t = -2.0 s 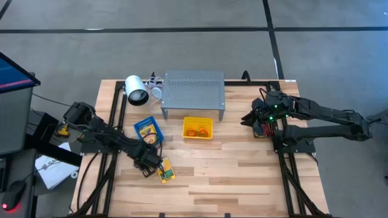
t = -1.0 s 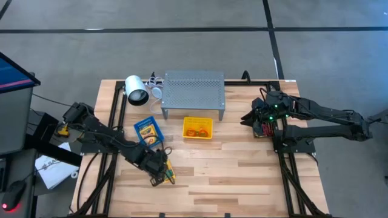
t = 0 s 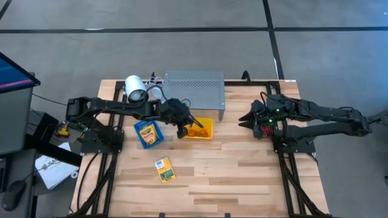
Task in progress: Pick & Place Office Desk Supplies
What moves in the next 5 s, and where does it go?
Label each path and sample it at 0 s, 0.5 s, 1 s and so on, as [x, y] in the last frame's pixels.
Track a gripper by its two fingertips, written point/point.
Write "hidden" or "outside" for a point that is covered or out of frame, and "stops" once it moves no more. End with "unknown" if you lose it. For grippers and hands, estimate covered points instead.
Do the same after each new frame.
yellow and green staples pack: [165, 170] [165, 170] [165, 170] [165, 170] [165, 170] [165, 170] [169, 168] [176, 165] [179, 164] [181, 164] [182, 163]
robot's left gripper: [192, 122]/[192, 122] [192, 127]/[192, 127] [192, 127]/[193, 130] [189, 133]/[190, 137] [163, 152]/[164, 157] [157, 161]/[158, 166] [162, 164]/[162, 169] [169, 160]/[169, 165] [178, 157]/[179, 162] [180, 161]/[181, 165] [176, 161]/[177, 165]
robot's right gripper: [238, 125]/[239, 121] [238, 127]/[239, 123] [238, 128]/[239, 124] [234, 129]/[234, 125] [224, 135]/[224, 131] [217, 152]/[216, 148] [218, 156]/[217, 153] [217, 159]/[216, 156] [209, 169]/[208, 166] [202, 174]/[201, 171] [198, 176]/[198, 176]

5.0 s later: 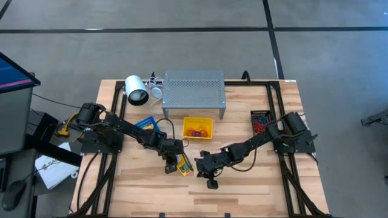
robot's left gripper: [176, 161]/[177, 165] [182, 162]/[182, 166] [172, 158]/[172, 162] [171, 155]/[171, 159] [176, 156]/[176, 161] [176, 158]/[177, 163] [178, 154]/[179, 159] [181, 157]/[182, 162] [180, 154]/[181, 159] stops

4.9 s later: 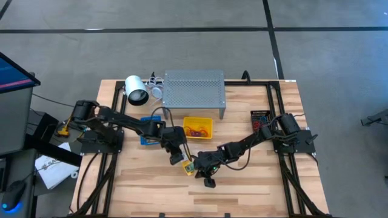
yellow and green staples pack: [188, 163] [188, 163] [189, 163] [191, 165] [192, 166] [193, 168] [193, 168] [193, 169] stops
robot's left gripper: [182, 155]/[183, 160] [180, 153]/[181, 158] [180, 154]/[182, 159] [182, 156]/[184, 161] [184, 158]/[184, 161] [184, 163]/[184, 164] stops

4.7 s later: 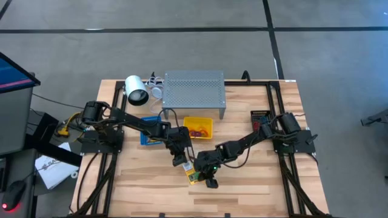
yellow and green staples pack: [192, 172] [192, 172] [192, 172] [193, 173] [193, 173] [194, 174] [194, 175] [195, 177] [197, 177] stops
robot's left gripper: [186, 162]/[186, 163] [186, 163]/[187, 166] [186, 164]/[187, 167] [186, 162]/[187, 165] [185, 161]/[186, 164] [187, 166]/[187, 169] [187, 168]/[187, 168] [187, 169]/[187, 169] [187, 168]/[187, 168] [187, 171]/[187, 171] [188, 171]/[188, 171]
robot's right gripper: [198, 180]/[198, 179] [199, 181]/[199, 181] [200, 181]/[200, 181] [200, 181]/[200, 181] [200, 181]/[200, 181] [200, 182]/[200, 182] [198, 185]/[198, 185] [198, 183]/[198, 183] [197, 177]/[197, 177] [203, 177]/[203, 177] [207, 182]/[207, 179]

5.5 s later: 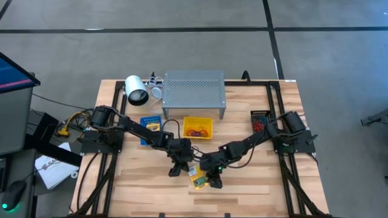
robot's left gripper: [188, 173]/[188, 173] [187, 173]/[187, 173] [185, 174]/[185, 174] [186, 172]/[186, 172] [187, 175]/[187, 175] [187, 170]/[187, 170] [186, 169]/[186, 170] [180, 173]/[180, 175] [179, 179]/[179, 180] stops
robot's right gripper: [207, 181]/[206, 176] [202, 181]/[203, 176] [200, 178]/[200, 175] [197, 175]/[197, 172] [195, 170]/[195, 170] [195, 169]/[195, 169] [196, 168]/[196, 168] [201, 164]/[201, 164] [205, 178]/[205, 177] [202, 185]/[203, 183] [206, 184]/[208, 181]

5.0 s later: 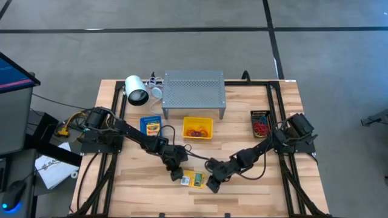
yellow and green staples pack: [193, 179] [190, 184] [188, 186] [185, 185] [184, 188] [184, 190] [186, 191] [189, 186] [187, 170] [190, 163] [191, 162]
robot's left gripper: [181, 178]/[181, 179] [182, 179]/[183, 181] [182, 184]/[183, 186] [183, 184]/[183, 185] [184, 183]/[184, 184] [184, 184]/[184, 184] [185, 184]/[185, 184] [184, 172]/[184, 173] [179, 165]/[179, 166] [184, 161]/[183, 166] [184, 153]/[184, 159]
robot's right gripper: [206, 184]/[208, 181] [200, 183]/[203, 180] [195, 188]/[197, 186] [191, 182]/[194, 180] [188, 177]/[190, 176] [185, 183]/[185, 183] [186, 182]/[186, 182] [187, 178]/[187, 178] [188, 161]/[188, 161] [190, 155]/[190, 155] [192, 154]/[192, 154]

